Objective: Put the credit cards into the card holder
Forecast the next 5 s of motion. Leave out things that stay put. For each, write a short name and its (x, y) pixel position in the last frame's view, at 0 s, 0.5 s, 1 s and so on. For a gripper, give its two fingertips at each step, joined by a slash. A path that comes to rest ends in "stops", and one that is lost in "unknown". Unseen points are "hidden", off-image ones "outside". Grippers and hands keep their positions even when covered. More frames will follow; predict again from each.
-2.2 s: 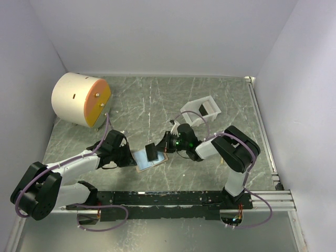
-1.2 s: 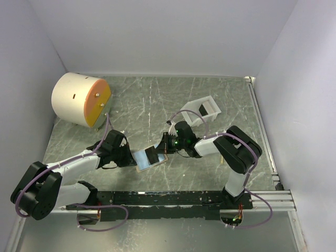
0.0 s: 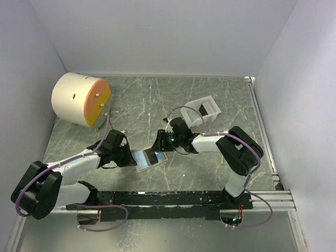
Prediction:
black credit card: (150, 156) (150, 156) (147, 158) (145, 159) stops
robot's left gripper: (136, 164)/(136, 164) (136, 164)/(136, 164) (136, 164)/(136, 164) (136, 164)/(136, 164) (136, 164)/(136, 164) (134, 164)/(136, 163) (128, 142)/(142, 140) (124, 141)/(138, 141) stops
robot's right gripper: (151, 150)/(157, 150) (149, 152)/(156, 151) (145, 156)/(151, 155) (145, 156)/(152, 155) (146, 158)/(149, 157) (146, 155)/(151, 154) (161, 122)/(168, 121) (192, 106)/(200, 105) (201, 108)/(209, 105) (204, 109)/(211, 106) (206, 107)/(210, 105)

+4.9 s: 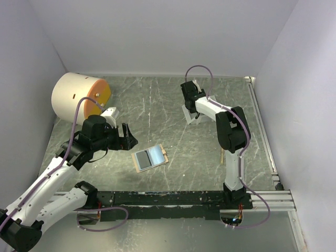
black credit card with chip: hidden hidden hidden hidden (175, 121) (166, 128) (155, 136) (154, 135) (153, 135) (148, 138) (145, 141)
robot's left gripper: (123, 140)/(137, 141) (123, 140)/(137, 141) (122, 140)/(137, 141) (123, 141)/(137, 142) (133, 141)/(143, 138) (144, 139)/(148, 136) (147, 140)/(149, 137) (144, 142)/(148, 137) (142, 139)/(146, 135) (144, 137)/(144, 137) (141, 139)/(141, 139)
robot's right gripper: (206, 108)/(211, 105) (207, 106)/(209, 105) (205, 104)/(205, 104) (199, 101)/(200, 101) (182, 112)/(183, 112) (170, 124)/(170, 124) (157, 131)/(157, 131) (156, 129)/(156, 129) (157, 129)/(157, 130) (151, 132)/(151, 133) (153, 133)/(156, 135)

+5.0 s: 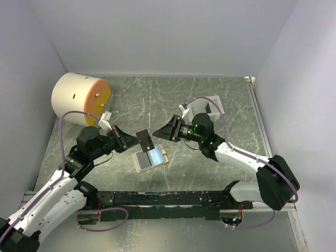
black credit card with chip: (145, 141) (145, 153) (146, 157) (144, 158) (145, 158) (146, 159) stops
robot's left gripper: (141, 139)/(141, 139) (142, 151)/(142, 151) (143, 154)/(143, 154) (141, 155)/(141, 155) (142, 156)/(142, 156) (143, 157)/(143, 157) stops
robot's right gripper: (153, 133)/(157, 135) (157, 140)/(163, 140) (158, 150)/(161, 150) (159, 152)/(161, 151) (160, 152)/(162, 152) (161, 153)/(162, 153) (161, 153)/(165, 152) (160, 150)/(164, 149) (162, 151)/(165, 150) stops

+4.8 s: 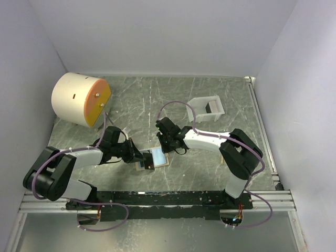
robot's right gripper: (163, 151)/(165, 150) (164, 151)/(166, 151) (164, 151)/(167, 150) (164, 151)/(169, 149) (166, 155)/(171, 154) (164, 156)/(168, 155) stops

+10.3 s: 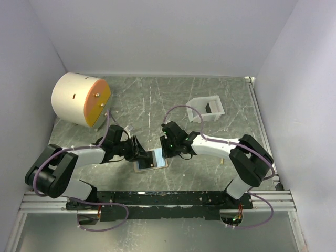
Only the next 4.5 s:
black credit card with chip: (151, 159) (151, 159) (153, 159) (155, 158) (156, 158) stops
robot's left gripper: (144, 158)/(149, 156) (143, 158)/(149, 155) (146, 159)/(152, 156) (148, 157)/(153, 154) (151, 157)/(155, 154) (153, 157)/(158, 154) (152, 156)/(157, 153) (141, 154)/(147, 150) (132, 159)/(138, 154) (134, 159)/(139, 155)
robot's right gripper: (163, 155)/(168, 154) (162, 155)/(168, 153) (163, 159)/(168, 157) (163, 159)/(167, 158) (163, 160)/(166, 159) (163, 160)/(166, 159) (162, 159)/(166, 158) (162, 156)/(167, 155) (154, 154)/(157, 153) (149, 158)/(151, 158)

